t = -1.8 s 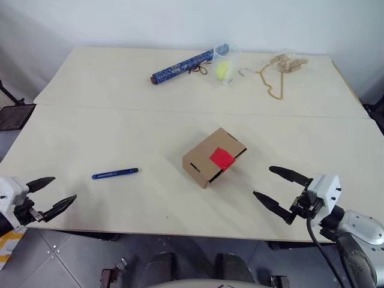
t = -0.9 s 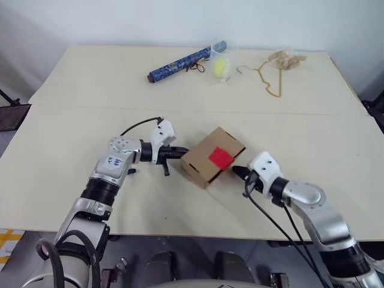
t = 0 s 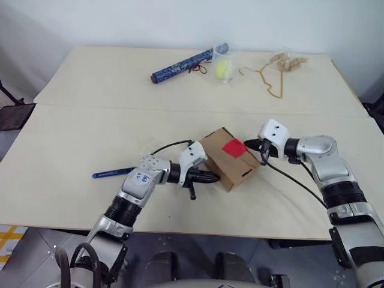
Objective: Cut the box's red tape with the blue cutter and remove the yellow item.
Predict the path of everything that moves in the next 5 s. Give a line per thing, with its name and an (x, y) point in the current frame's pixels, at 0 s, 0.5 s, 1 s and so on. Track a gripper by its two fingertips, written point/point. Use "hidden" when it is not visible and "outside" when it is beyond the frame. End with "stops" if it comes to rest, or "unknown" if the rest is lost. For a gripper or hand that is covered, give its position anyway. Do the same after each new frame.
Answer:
blue cutter: (114, 174) (114, 174) (114, 174) (114, 174) (114, 174) (110, 176) (112, 175) (137, 191) (183, 204) (209, 212) (211, 211)
left gripper: (219, 177)/(219, 179) (179, 159)/(181, 172) (97, 169)/(107, 187) (69, 172)/(80, 194) (104, 168)/(109, 192) (107, 170)/(108, 181) (109, 175)/(110, 179) (134, 190)/(133, 196) (178, 203)/(177, 208) (205, 210)/(205, 215) (207, 209)/(206, 214)
right gripper: (244, 142)/(244, 143) (271, 148)/(269, 155) (263, 159)/(262, 187) (251, 169)/(249, 210) (248, 173)/(247, 214) (248, 175)/(245, 215) (249, 167)/(244, 207) (241, 172)/(238, 209) (234, 195)/(233, 211) (227, 206)/(228, 209) (226, 209)/(226, 212)

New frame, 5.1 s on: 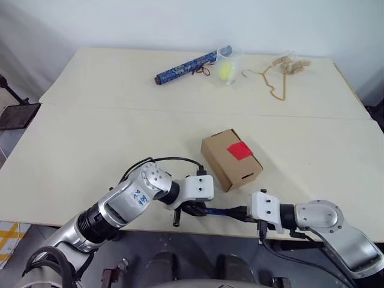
blue cutter: (212, 211) (213, 211) (214, 211) (218, 212) (236, 207) (241, 204) (241, 204) (242, 204) (271, 203) (317, 190) (294, 163)
left gripper: (207, 209)/(206, 214) (209, 209)/(208, 214) (211, 208)/(210, 213) (213, 209)/(211, 213) (225, 200)/(224, 205) (229, 198)/(228, 203) (229, 197)/(227, 202) (229, 197)/(227, 202) (189, 164)/(188, 182) (193, 149)/(193, 152) (212, 146)/(212, 148)
right gripper: (226, 210)/(226, 213) (220, 209)/(222, 214) (214, 208)/(217, 215) (237, 197)/(235, 215) (241, 200)/(233, 208) (236, 201)/(232, 205) (233, 202)/(231, 204) (233, 202)/(231, 205) (280, 206)/(278, 209) (327, 195)/(325, 199) (299, 166)/(297, 170)

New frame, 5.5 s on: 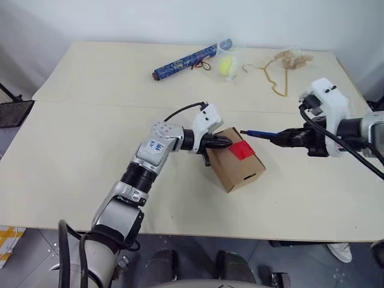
blue cutter: (271, 136) (264, 133) (262, 133) (259, 134) (260, 140) (264, 145) (266, 147) (266, 149) (267, 152) (270, 156) (273, 158)
right gripper: (272, 137)/(269, 140) (265, 134)/(263, 137) (263, 133)/(261, 137) (260, 135)/(258, 138) (261, 141)/(259, 144) (267, 147)/(264, 152) (269, 151)/(266, 155) (268, 152)/(265, 156) (271, 157)/(268, 162) (275, 162)/(271, 167) (278, 166)/(274, 172)

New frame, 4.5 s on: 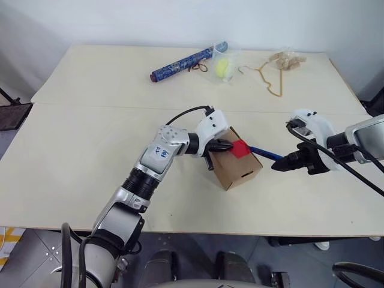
blue cutter: (270, 156) (273, 158) (270, 157) (273, 162) (280, 162) (290, 156) (298, 153) (295, 159) (295, 159) hidden hidden
left gripper: (233, 145)/(233, 147) (233, 145)/(233, 147) (232, 144)/(232, 146) (232, 144)/(232, 146) (228, 141)/(227, 144) (219, 135)/(218, 138) (200, 135)/(200, 137) (186, 148)/(186, 151) (183, 154)/(182, 156) (189, 157)/(189, 159) (196, 161)/(195, 163)
right gripper: (275, 162)/(271, 167) (278, 166)/(274, 172) (276, 164)/(271, 170) (281, 169)/(277, 176) (288, 171)/(284, 177) (296, 164)/(292, 169) (305, 159)/(299, 163) (312, 140)/(298, 147) (311, 95)/(297, 118) (286, 116)/(275, 131) (260, 137)/(253, 144)

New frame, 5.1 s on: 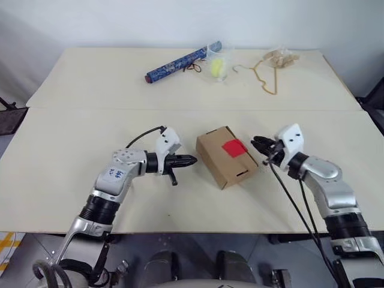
cardboard box with red tape: (226, 157) (216, 164) (211, 173) (212, 173) (214, 174) (216, 174) (216, 174) (217, 174) stops
left gripper: (197, 159)/(197, 161) (196, 165)/(196, 166) (192, 168)/(192, 170) (203, 152)/(202, 155) (210, 158)/(210, 160) (216, 163)/(215, 165) (216, 163)/(215, 166) (217, 164)/(216, 167) stops
right gripper: (254, 137)/(251, 142) (235, 156)/(234, 160) (234, 168)/(232, 173) (248, 158)/(237, 167) (249, 163)/(236, 170) (250, 166)/(237, 173) (248, 163)/(233, 172) (248, 157)/(234, 172) (262, 166)/(243, 180) (257, 169)/(256, 171) (244, 171)/(242, 172)

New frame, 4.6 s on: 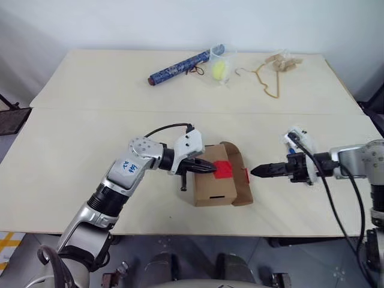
cardboard box with red tape: (221, 175) (220, 174) (218, 174) (216, 174) (226, 175) (259, 170) (280, 162) (272, 159) (265, 157) (260, 155) (256, 157)
blue cutter: (301, 163) (298, 162) (295, 162) (293, 161) (298, 163) hidden hidden (301, 163) (296, 161) stops
left gripper: (217, 167)/(217, 170) (215, 167)/(215, 169) (213, 166)/(213, 168) (213, 165)/(213, 168) (223, 167)/(223, 170) (247, 166)/(246, 169) (257, 162)/(257, 164) (243, 158)/(242, 161) (234, 158)/(234, 160) (228, 157)/(227, 159) (244, 148)/(243, 151)
right gripper: (252, 170)/(250, 172) (242, 171)/(240, 172) (231, 171)/(230, 173) (227, 171)/(226, 174) (240, 173)/(239, 176) (272, 166)/(271, 169) (292, 155)/(291, 158) (283, 150)/(282, 153) (275, 148)/(274, 150) (269, 144)/(268, 146) (269, 143)/(268, 145)

